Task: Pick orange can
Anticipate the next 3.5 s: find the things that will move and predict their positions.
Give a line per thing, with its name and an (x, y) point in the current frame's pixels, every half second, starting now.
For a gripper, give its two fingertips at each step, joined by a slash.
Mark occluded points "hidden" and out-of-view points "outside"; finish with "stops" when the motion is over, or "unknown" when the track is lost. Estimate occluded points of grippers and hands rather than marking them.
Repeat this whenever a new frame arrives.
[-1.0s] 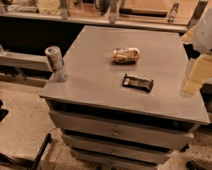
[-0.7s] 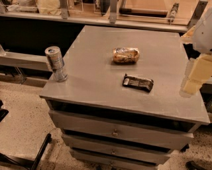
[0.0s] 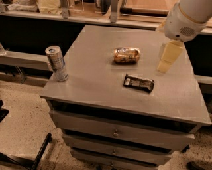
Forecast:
orange can: (126, 55) (126, 55) (126, 55) (126, 55) (126, 55) (127, 55) (130, 52) (132, 48)
robot gripper: (159, 74)/(156, 31) (139, 59)/(137, 23) (121, 53)/(122, 23) (116, 59)/(117, 33) (113, 66)/(114, 43) (115, 67)/(116, 49) (117, 62)/(119, 48) (119, 58)/(121, 44)

